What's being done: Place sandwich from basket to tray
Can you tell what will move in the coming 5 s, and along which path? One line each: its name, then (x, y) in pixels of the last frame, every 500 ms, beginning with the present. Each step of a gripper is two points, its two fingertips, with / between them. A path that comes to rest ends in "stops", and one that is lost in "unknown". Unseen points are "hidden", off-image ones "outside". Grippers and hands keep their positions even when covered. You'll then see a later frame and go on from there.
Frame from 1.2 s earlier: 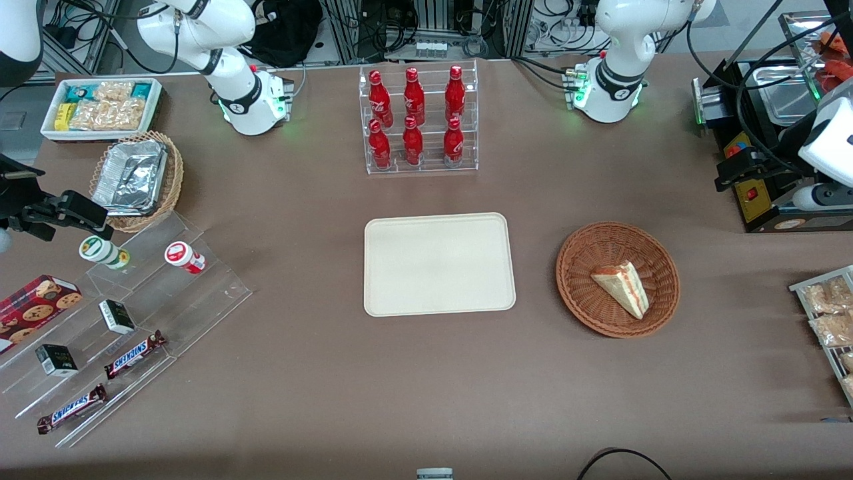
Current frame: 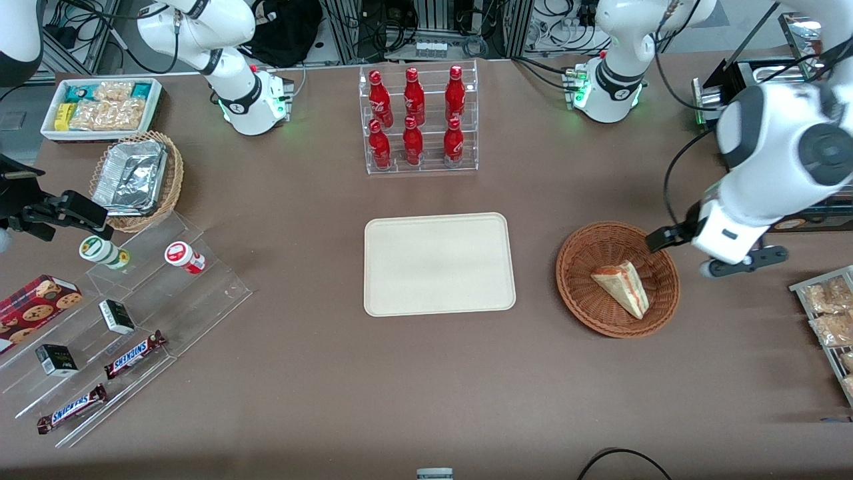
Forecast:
triangular sandwich: (622, 287) (622, 288) (623, 290) (624, 291) (623, 292) (597, 274) (522, 268) (467, 265) (444, 262) stops
gripper: (652, 249)/(694, 238) (630, 270)/(660, 250) (619, 279)/(645, 257) (610, 283)/(631, 265) (622, 281)/(627, 276) (594, 258)/(600, 255) (513, 236)/(519, 235) (456, 238)/(462, 238) (441, 240)/(447, 239) (439, 243)/(449, 243) (424, 244)/(460, 243)

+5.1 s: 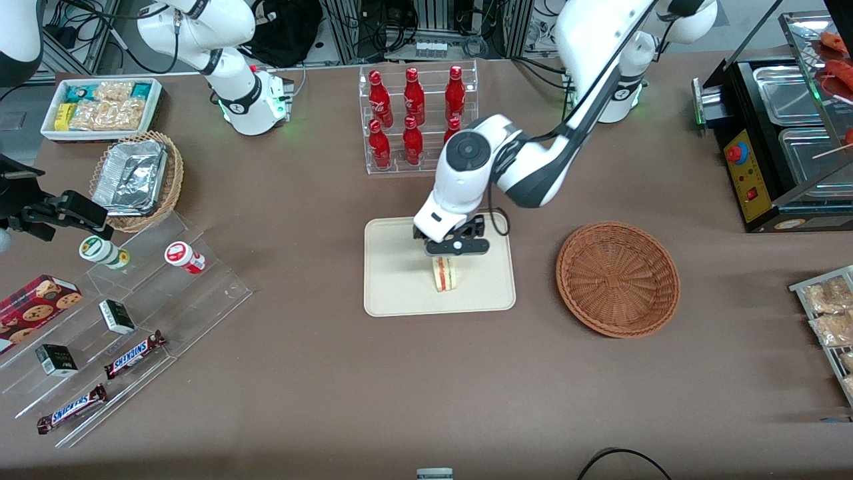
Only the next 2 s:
gripper: (427, 243)/(465, 241) (496, 235)/(539, 224) (595, 210)/(643, 198) (671, 192)/(723, 184) (700, 177)/(754, 170)

